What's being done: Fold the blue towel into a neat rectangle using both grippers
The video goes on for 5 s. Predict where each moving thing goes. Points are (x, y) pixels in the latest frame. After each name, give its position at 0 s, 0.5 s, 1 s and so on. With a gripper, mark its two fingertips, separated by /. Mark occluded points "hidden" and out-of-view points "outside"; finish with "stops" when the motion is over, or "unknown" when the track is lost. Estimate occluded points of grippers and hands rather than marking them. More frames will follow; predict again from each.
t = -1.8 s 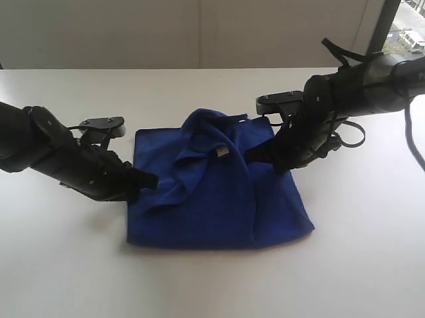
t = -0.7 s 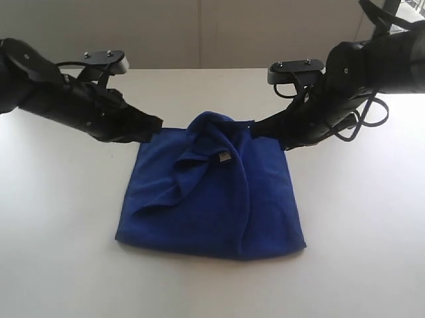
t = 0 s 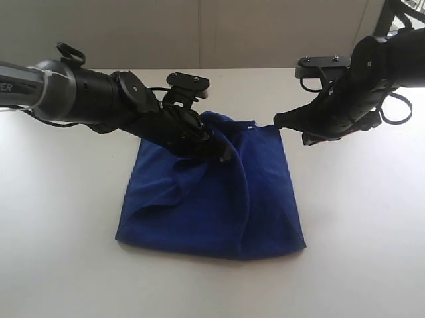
robot's left gripper: (206, 148)/(222, 152) (208, 149)/(230, 155) (211, 148)/(228, 157) (220, 139)/(222, 140) (180, 127)/(182, 129) (155, 123)/(175, 137) (154, 122)/(176, 138) (153, 122)/(176, 138) (152, 122)/(175, 137) (138, 133)/(161, 147) (149, 159)/(168, 174)
robot's right gripper: (306, 141)/(306, 141) (305, 147)/(305, 147) (303, 149)/(303, 149) (273, 120)/(290, 117) (259, 123)/(273, 119) (253, 145)/(255, 121) (245, 154)/(243, 129) (244, 142)/(243, 137) (246, 109)/(246, 108) (254, 98)/(254, 97) (264, 78)/(264, 78)

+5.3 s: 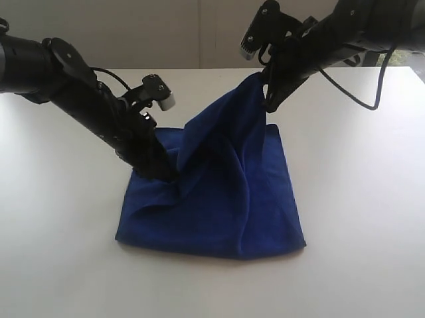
blue towel: (213, 182) (213, 182) (213, 182) (213, 180) (213, 168) (215, 151) (201, 156) (193, 146) (178, 166) (153, 193) (145, 198)
robot's left gripper: (164, 159)/(179, 180) (167, 167)/(179, 191) (169, 169)/(176, 183) (170, 163)/(171, 165) (116, 127)/(118, 130) (55, 120)/(56, 125) outside (2, 42)/(4, 48) (19, 135)/(21, 140) outside outside
robot's right gripper: (264, 79)/(264, 79) (263, 84)/(264, 84) (263, 84)/(264, 84) (264, 79)/(264, 79) (288, 71)/(288, 70) (382, 17)/(383, 16) (381, 82)/(381, 81) (380, 82)/(380, 81) (393, 112)/(393, 111) (374, 98)/(374, 98) (351, 98)/(351, 98)

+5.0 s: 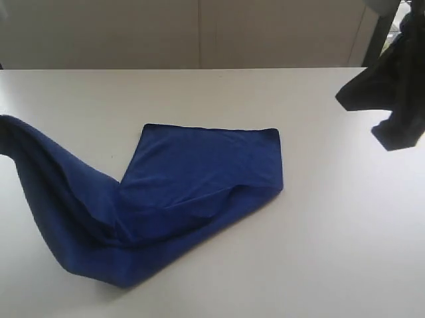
blue towel: (145, 198) (149, 204) stops
robot's left gripper: outside (13, 188)/(15, 193) (19, 194)/(22, 198) (8, 190)/(12, 192) (13, 184)/(17, 187) stops
robot's right gripper: (345, 98)/(345, 98) (258, 140)/(264, 129) (181, 197)/(184, 183) (126, 220)/(129, 205) (100, 246)/(103, 225) (100, 245)/(105, 219) (105, 239)/(105, 237) (90, 209)/(91, 208) (118, 251)/(118, 249) (118, 258)/(119, 230) (120, 273)/(121, 246)

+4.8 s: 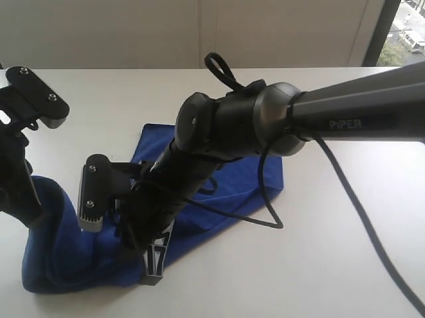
blue towel: (149, 207) (149, 207) (149, 207) (154, 197) (191, 146) (209, 176) (191, 197) (206, 188) (207, 179) (211, 187) (211, 194)
robot's left gripper: (16, 183)/(20, 186) (16, 183)/(20, 186) (17, 182)/(21, 185) (32, 133)/(36, 136) (40, 76)/(44, 79) (19, 88)/(21, 91) (26, 117)/(30, 121) (71, 94)/(75, 98) (80, 81)/(83, 84) (107, 105)/(110, 108) (114, 112)/(117, 114)
robot's right gripper: (118, 262)/(119, 235) (118, 259)/(119, 250) (118, 234)/(119, 233) (221, 128)/(221, 127) (359, 49)/(359, 48) (413, 72)/(414, 70) (350, 142)/(351, 141) (332, 94)/(332, 93) (309, 78)/(309, 77) (302, 91)/(303, 91) (282, 110)/(283, 110)

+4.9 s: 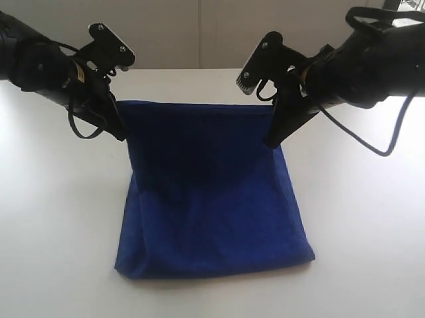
robot's left gripper: (109, 109)/(112, 111) (132, 123)/(135, 125) (129, 124)/(132, 126) (137, 114)/(139, 116) (118, 115)/(147, 136) (87, 102)/(110, 112) (90, 166)/(93, 166) (114, 215)/(116, 215) (112, 234)/(137, 238) (123, 238)/(146, 244) (123, 242)/(146, 248)
robot's right gripper: (282, 107)/(283, 106) (286, 111)/(286, 110) (274, 119)/(274, 118) (281, 112)/(282, 111) (284, 124)/(303, 106) (316, 110)/(327, 106) (302, 163)/(302, 163) (280, 200)/(281, 200) (280, 209)/(280, 209) stops

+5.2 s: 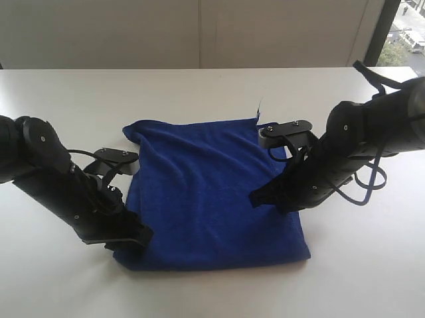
blue towel: (211, 198) (207, 201) (203, 203) (199, 205) stops
robot's left gripper: (123, 245)/(146, 250) (131, 252)/(134, 252) (124, 252)/(127, 253) (111, 255)/(114, 255) stops
robot's right gripper: (279, 207)/(280, 207) (279, 207)/(280, 207) (279, 207)/(280, 207) (279, 207)/(279, 207) (263, 186)/(280, 185) (264, 190)/(276, 189) (270, 179)/(271, 179) (270, 180)/(279, 179) (260, 179)/(277, 178) (258, 190)/(275, 190) (256, 192)/(270, 192)

